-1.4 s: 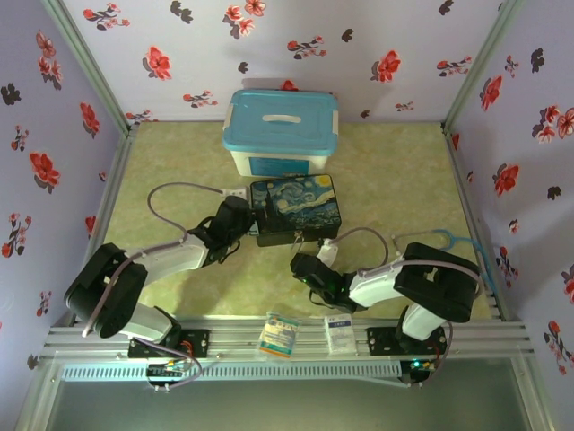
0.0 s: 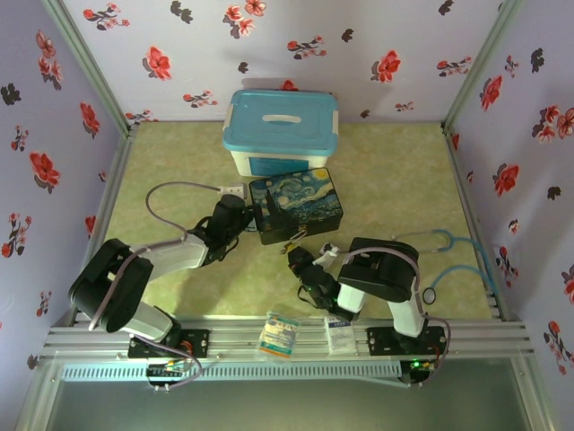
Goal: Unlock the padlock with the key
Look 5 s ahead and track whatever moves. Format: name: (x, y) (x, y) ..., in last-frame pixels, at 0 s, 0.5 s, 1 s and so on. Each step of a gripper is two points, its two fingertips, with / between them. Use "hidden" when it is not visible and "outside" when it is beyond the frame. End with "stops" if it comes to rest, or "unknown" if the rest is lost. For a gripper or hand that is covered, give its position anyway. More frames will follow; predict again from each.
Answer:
brass padlock: (293, 242) (300, 240) (300, 237) (311, 233) (322, 229) (336, 244) (332, 257) (340, 268) (344, 271) stops
small key: (283, 251) (289, 250) (288, 245) (298, 241) (309, 236) (325, 253) (326, 268) (336, 281) (344, 285) stops
robot's left gripper: (246, 208)/(257, 208) (247, 206)/(258, 206) (242, 205)/(262, 202) (255, 204)/(263, 202) (252, 202)/(260, 200) (246, 193)/(255, 191) (237, 201)/(248, 198) (242, 213)/(261, 211) (257, 244)/(277, 244) (237, 232)/(255, 228) (165, 205)/(199, 199)
robot's right gripper: (293, 246)/(294, 247) (300, 245)/(300, 245) (298, 241)/(298, 242) (303, 241)/(303, 242) (319, 234)/(319, 235) (330, 246)/(331, 246) (332, 260)/(333, 261) (340, 272)/(345, 273) (344, 264)/(355, 268) (358, 231)/(379, 237) (396, 215)/(425, 224)

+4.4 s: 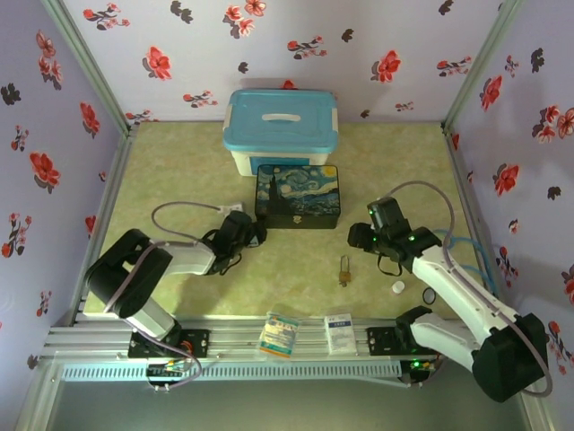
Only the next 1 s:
robot's left gripper: (243, 230)/(261, 226) (182, 204)/(215, 199) (146, 214)/(178, 208)
robot's right gripper: (355, 235)/(372, 240) (398, 208)/(428, 218) (401, 204)/(429, 214)

